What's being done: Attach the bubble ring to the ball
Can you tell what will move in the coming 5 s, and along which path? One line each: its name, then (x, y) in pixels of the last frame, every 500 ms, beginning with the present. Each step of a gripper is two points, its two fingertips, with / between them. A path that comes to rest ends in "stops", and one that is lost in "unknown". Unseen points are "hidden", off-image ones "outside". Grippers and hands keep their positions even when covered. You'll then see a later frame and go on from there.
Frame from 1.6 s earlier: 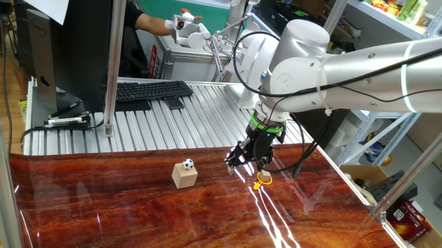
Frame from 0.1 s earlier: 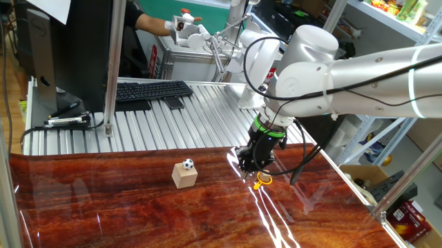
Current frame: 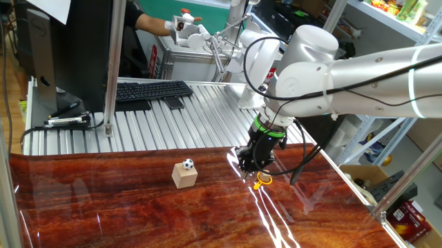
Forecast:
gripper: (241, 179)/(242, 179) (241, 179)/(241, 179) (241, 180)/(241, 180) (241, 182)/(241, 182) (240, 182)/(240, 182) (240, 179)/(240, 179) (241, 176)/(241, 176) (243, 174)/(243, 174) (247, 171)/(247, 171) (249, 170)/(249, 170) (252, 172)/(252, 172)

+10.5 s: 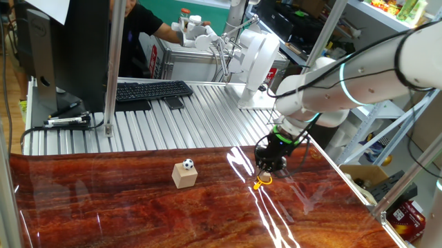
gripper: (257, 176)/(257, 176) (258, 176)/(258, 176) (257, 176)/(257, 176) (258, 176)/(258, 176) (257, 176)/(257, 176) (255, 178)/(255, 178) (254, 179)/(254, 179) (250, 179)/(256, 183) stops

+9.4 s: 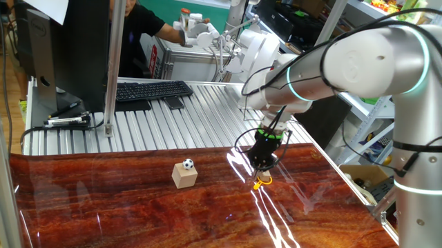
gripper: (255, 177)/(255, 177) (255, 176)/(255, 176) (255, 175)/(255, 175) (255, 176)/(255, 176) (254, 175)/(254, 175) (255, 175)/(255, 175) (255, 176)/(255, 176) (255, 175)/(255, 175) (253, 172)/(262, 177) (256, 172)/(265, 178) (258, 173)/(267, 178)

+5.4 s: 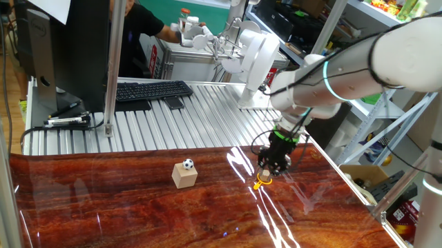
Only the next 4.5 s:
gripper: (261, 177)/(268, 182) (262, 180)/(266, 183) (259, 183)/(265, 187) (257, 181)/(266, 187) (255, 181)/(264, 187) stops

